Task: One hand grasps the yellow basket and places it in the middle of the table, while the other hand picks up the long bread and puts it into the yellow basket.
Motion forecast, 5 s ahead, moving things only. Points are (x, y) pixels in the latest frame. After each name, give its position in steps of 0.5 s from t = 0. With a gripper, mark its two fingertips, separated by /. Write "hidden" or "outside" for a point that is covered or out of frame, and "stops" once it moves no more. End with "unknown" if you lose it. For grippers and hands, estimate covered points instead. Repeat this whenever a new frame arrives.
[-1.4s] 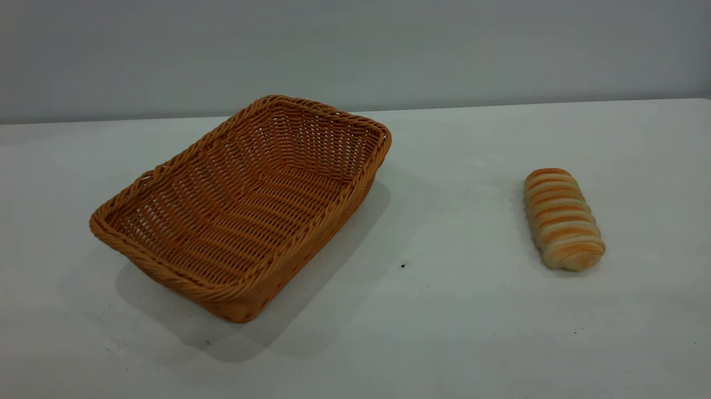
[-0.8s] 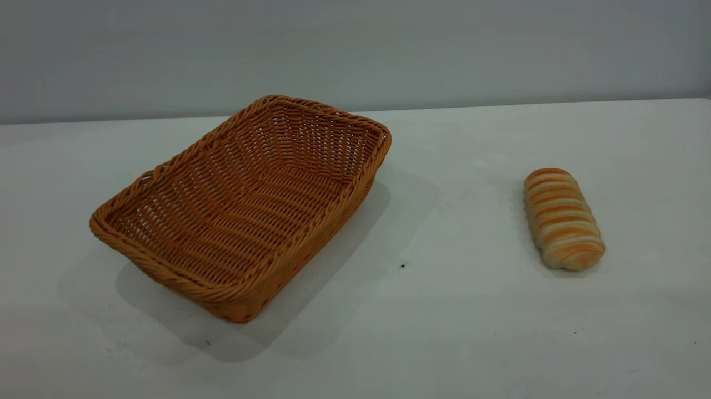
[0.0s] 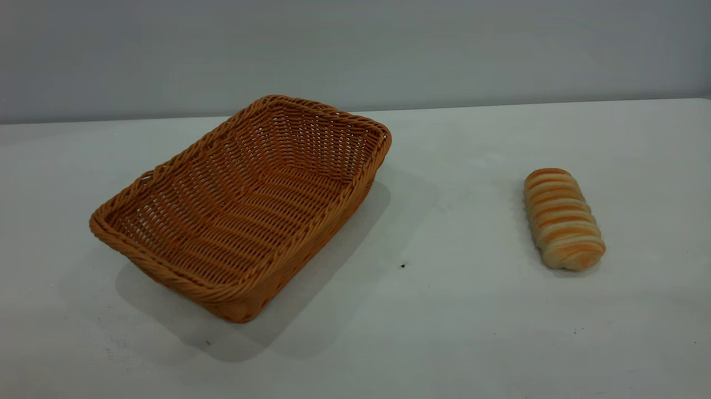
yellow-brown wicker basket: (243, 207) (243, 207) (247, 209) (253, 212) (258, 214) (282, 214) (313, 212) (343, 211) stops
long striped bread: (563, 219) (563, 219) (563, 219) (563, 219) (563, 219) (563, 219) (563, 219) (563, 219) (574, 162) (489, 129) (411, 194)
robot's left gripper: outside outside outside/(24, 187) (110, 292)/(162, 258) (145, 305)/(182, 278) (191, 224)/(199, 220) (236, 204)/(243, 203) (217, 217)/(254, 212) (137, 36)/(187, 33) outside outside
robot's right gripper: outside outside (678, 11)/outside (538, 71)/(582, 66) (538, 69)/(581, 64) (557, 72)/(601, 70) (580, 127)/(622, 126) (557, 199)/(595, 197) (573, 219)/(576, 218) (496, 111)/(498, 110) (394, 131)/(428, 125)

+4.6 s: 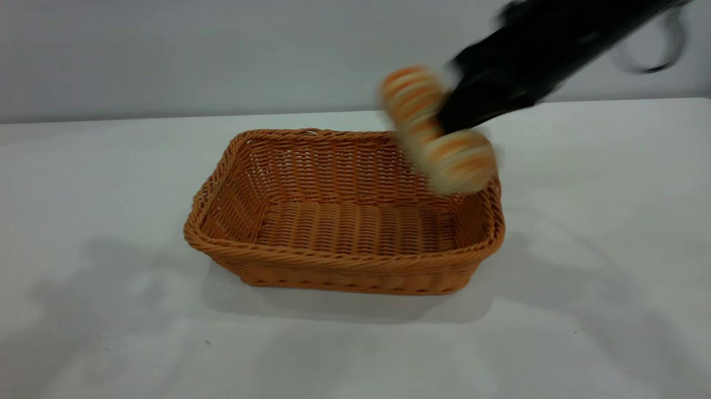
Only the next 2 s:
long striped bread: (438, 132) (405, 210) (389, 221) stops
robot's right gripper: (439, 129)/(444, 128) (444, 93)/(479, 90) outside outside outside

